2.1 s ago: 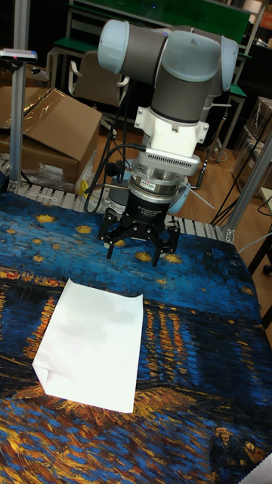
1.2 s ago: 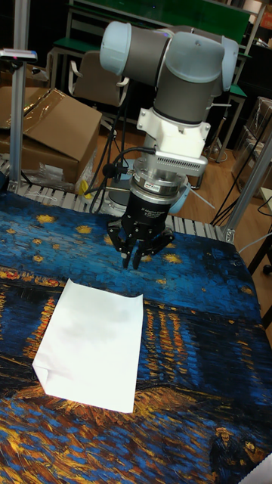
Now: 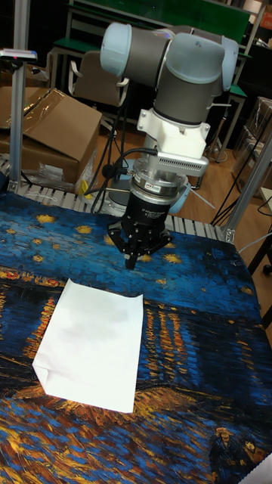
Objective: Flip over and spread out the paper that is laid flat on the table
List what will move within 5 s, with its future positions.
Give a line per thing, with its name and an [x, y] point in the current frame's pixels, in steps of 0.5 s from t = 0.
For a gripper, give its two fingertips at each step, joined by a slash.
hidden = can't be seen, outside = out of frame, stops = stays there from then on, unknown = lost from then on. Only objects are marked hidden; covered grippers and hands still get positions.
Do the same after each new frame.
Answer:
black two-finger gripper: [128, 268]/[132, 269] [128, 269]/[133, 270] [128, 269]/[133, 270] [130, 270]/[134, 271] [133, 270]/[138, 271] [132, 270]/[136, 271] [130, 271]/[135, 272] stops

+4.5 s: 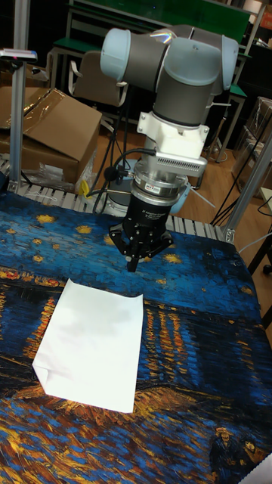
black two-finger gripper: [129, 271]/[133, 272] [128, 272]/[133, 273] [118, 275]/[122, 275] [94, 285]/[98, 285] [70, 298]/[75, 299] [68, 303]/[73, 303] [69, 305]/[74, 305] [65, 317]/[70, 318] [54, 338]/[59, 338] [42, 359]/[48, 359] [31, 370]/[57, 365]

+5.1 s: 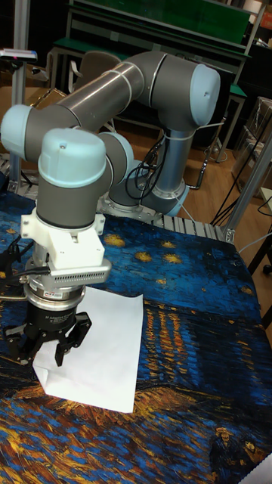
black two-finger gripper: [28, 372]/[60, 366] [28, 374]/[59, 367] [28, 373]/[59, 367] [28, 374]/[58, 368] [27, 378]/[57, 373] [26, 380]/[55, 374] [25, 380]/[53, 374] [25, 380]/[51, 375] [26, 381]/[50, 377] [27, 382]/[49, 378] [29, 382]/[48, 380]

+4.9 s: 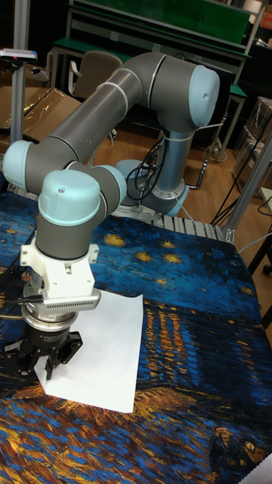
white sheet of paper: [93, 346] [92, 347] [92, 348] [91, 349] [90, 349] [90, 347] [90, 343] [92, 340] [94, 338] [95, 341] [91, 336]
black two-finger gripper: [28, 382]/[48, 379] [31, 383]/[45, 381] [33, 383]/[42, 382] [35, 380]/[40, 380] [35, 371]/[40, 371] [37, 359]/[42, 359] [40, 344]/[46, 344] [47, 331]/[52, 331] [55, 318]/[60, 319] [58, 322]/[64, 322] [62, 312]/[68, 312]

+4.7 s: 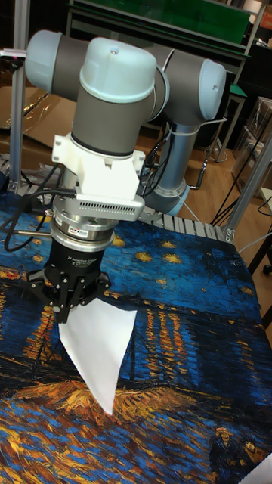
white sheet of paper: [95, 341] [89, 332] [82, 324] [75, 315] [79, 304] [83, 293] [85, 291] stops
black two-finger gripper: [59, 322]/[65, 323] [64, 305]/[70, 305] [69, 287]/[75, 288] [74, 270]/[79, 271] [83, 259]/[89, 260] [92, 248]/[98, 249] [91, 246]/[97, 247] [91, 244]/[96, 245] stops

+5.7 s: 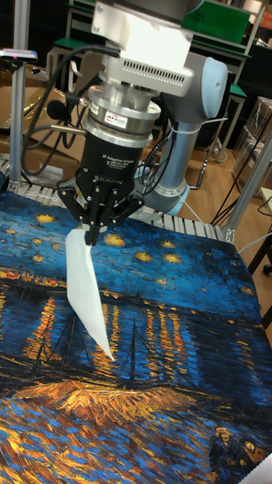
white sheet of paper: [86, 290] [83, 288] [80, 286] [68, 287] [57, 288] [45, 289] [80, 314] [88, 299] [75, 293] [59, 286] [42, 279]
black two-finger gripper: [88, 245]/[94, 245] [86, 242]/[92, 243] [85, 240]/[91, 241] [77, 240]/[83, 241] [70, 241]/[76, 242] [62, 241]/[68, 243] [91, 255]/[98, 256] [88, 248]/[94, 248] [72, 241]/[78, 242] [53, 234]/[59, 235] [33, 226]/[39, 228]

